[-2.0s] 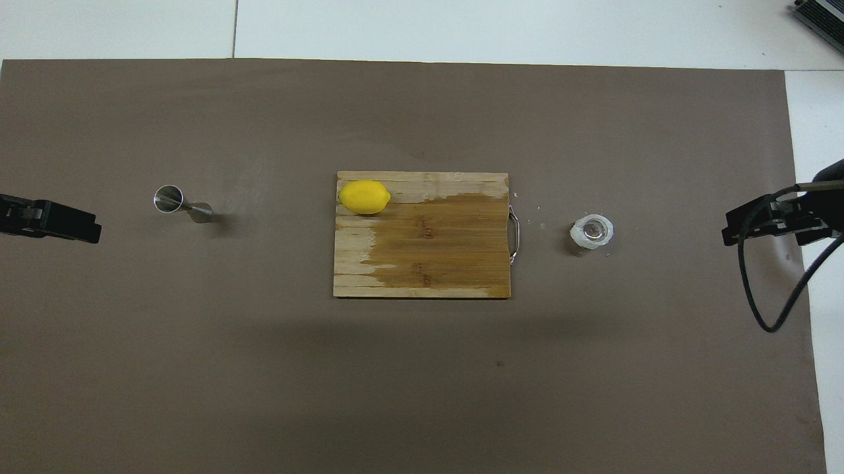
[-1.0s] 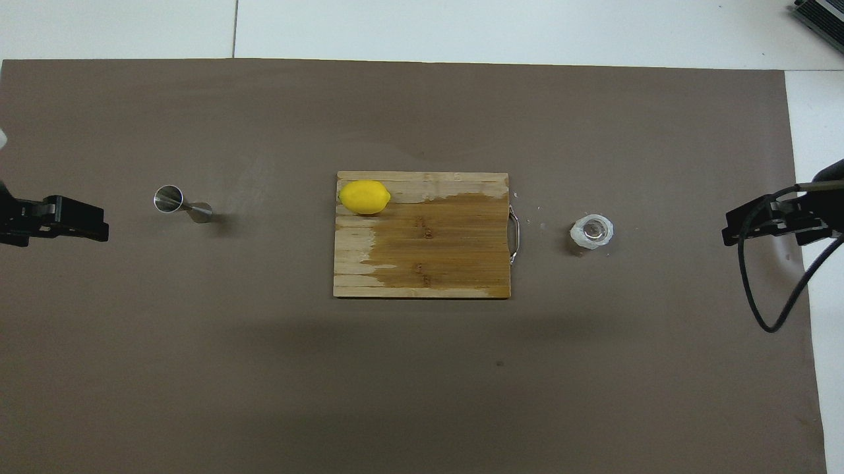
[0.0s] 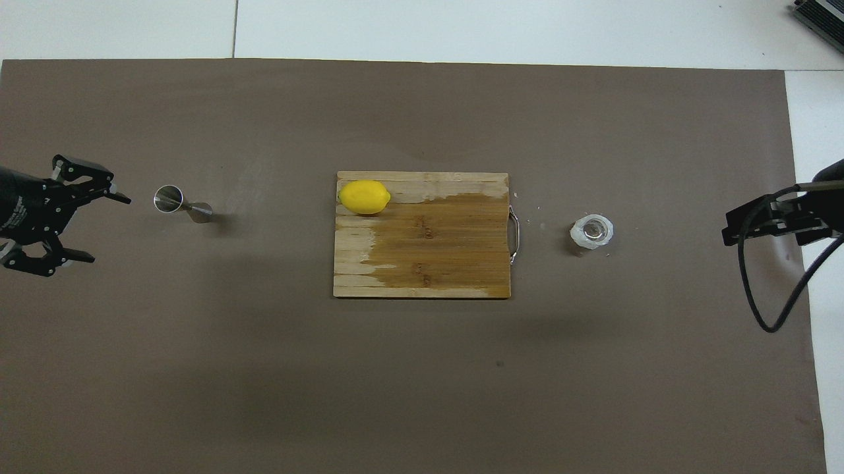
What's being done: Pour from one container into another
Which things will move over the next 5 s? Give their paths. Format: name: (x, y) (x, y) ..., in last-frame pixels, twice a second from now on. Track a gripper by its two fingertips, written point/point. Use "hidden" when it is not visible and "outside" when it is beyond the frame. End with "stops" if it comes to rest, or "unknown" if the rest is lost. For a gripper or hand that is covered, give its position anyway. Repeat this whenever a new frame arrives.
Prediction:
steel jigger: (182, 204) (182, 204) (182, 204) (182, 204) (182, 204) (182, 204) (182, 204) (181, 201) (178, 185) (191, 159) (245, 140)
robot's left gripper: (122, 199)/(89, 253) (107, 149)/(103, 206) (82, 142)/(90, 191) (112, 160)/(120, 204) (130, 181)/(136, 226) (155, 184)/(166, 227) (176, 177)/(191, 218) (174, 170)/(193, 209) (187, 179)/(191, 189) (195, 154)/(201, 165) (254, 136)/(261, 146)

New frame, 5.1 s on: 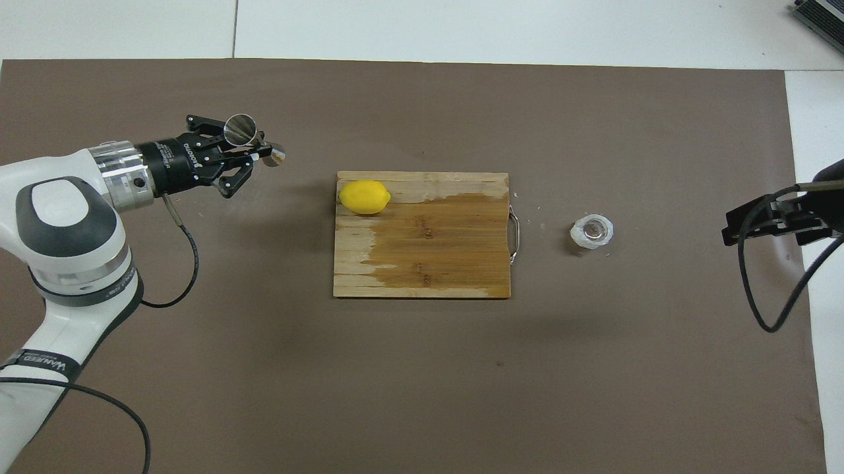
steel jigger: (252, 138) (359, 149) (388, 169) (417, 202) (421, 211) stops
robot's left gripper: (263, 134)/(270, 145) (364, 143)/(372, 153) (393, 166)/(401, 175) (419, 196)/(427, 205) (421, 206)/(429, 215) (403, 188)/(429, 215) (408, 178)/(444, 216) (422, 172)/(457, 217) (429, 154)/(449, 207) (433, 147)/(410, 197) (380, 182)/(324, 200)

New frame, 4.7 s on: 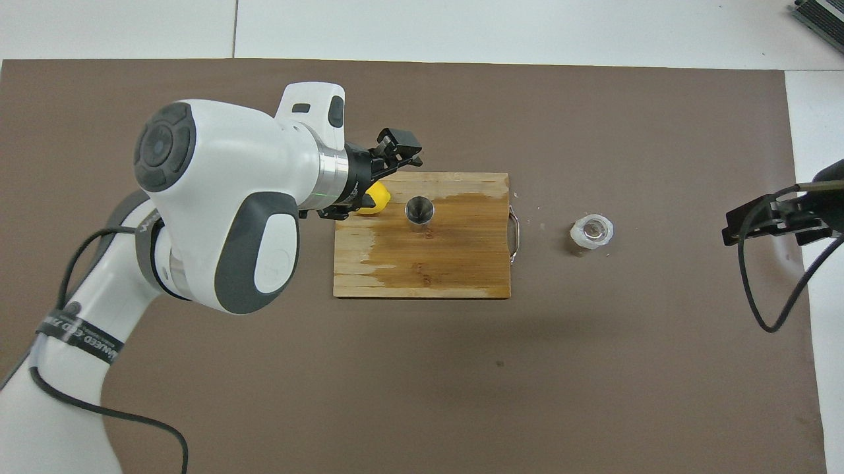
small clear glass: (592, 232) (592, 232) (592, 232) (592, 232) (592, 232) (592, 232) (592, 232) (592, 232) (592, 232) (591, 229) (567, 211)
robot's left gripper: (414, 159)/(372, 197) (342, 190)/(283, 200) (206, 225)/(142, 229) (120, 218)/(48, 225) (96, 217)/(20, 224) (99, 227)/(22, 233) stops
robot's right gripper: (798, 237)/(729, 237) (798, 237)/(729, 237) (798, 237)/(729, 237) (798, 238)/(729, 239) (768, 210)/(722, 243) (679, 205)/(669, 252) (630, 218)/(629, 265) (605, 213)/(605, 258) (583, 210)/(582, 255) (582, 216)/(581, 239) (562, 201)/(560, 225)

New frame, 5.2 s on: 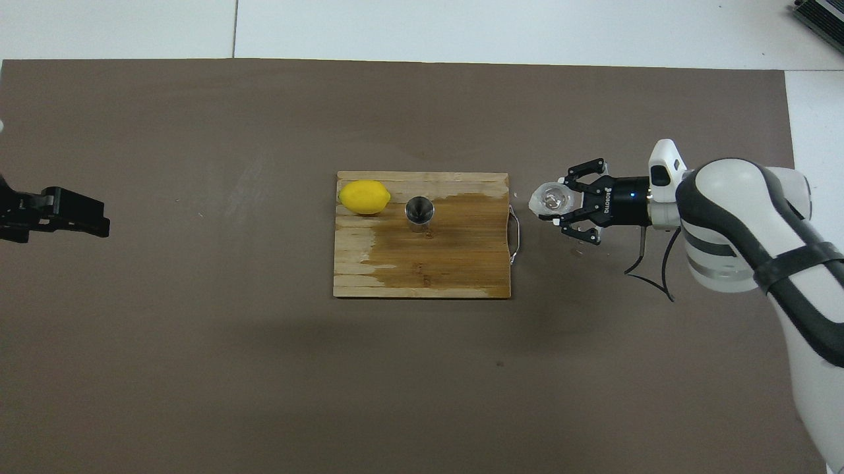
small clear glass: (551, 200) (484, 196) (455, 204) (438, 205) (434, 203) (435, 202) (438, 203) (441, 198) (462, 188) (521, 188) (579, 216)
robot's right gripper: (541, 189)/(538, 214) (480, 186)/(476, 214) (453, 193)/(451, 222) (447, 190)/(446, 218) (444, 188)/(443, 216) (445, 186)/(444, 214) (445, 186)/(447, 214) (452, 182)/(453, 210) (461, 173)/(459, 201) (515, 170)/(513, 197) (570, 207)/(570, 232)

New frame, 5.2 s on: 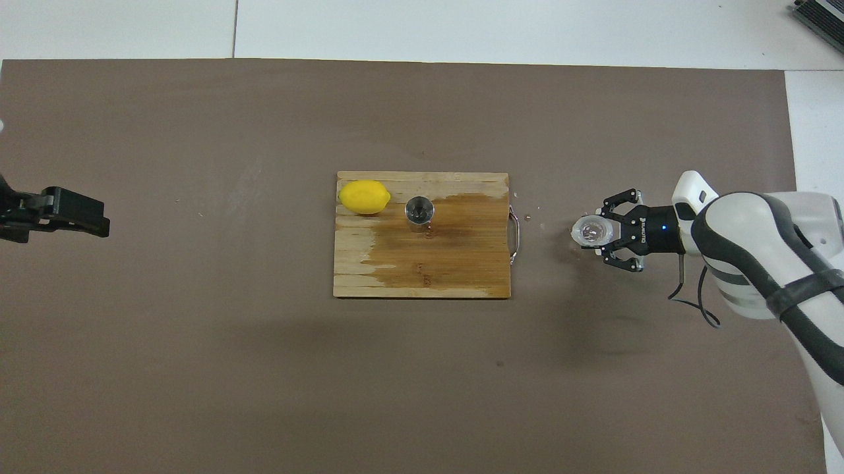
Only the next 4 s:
robot's right gripper: (583, 220)/(583, 244) (586, 217)/(584, 249) (615, 203)/(610, 252) (637, 216)/(619, 257) (682, 229)/(640, 256) (743, 224)/(680, 237) (781, 224)/(711, 227) (793, 228)/(723, 229) (819, 233)/(748, 231)

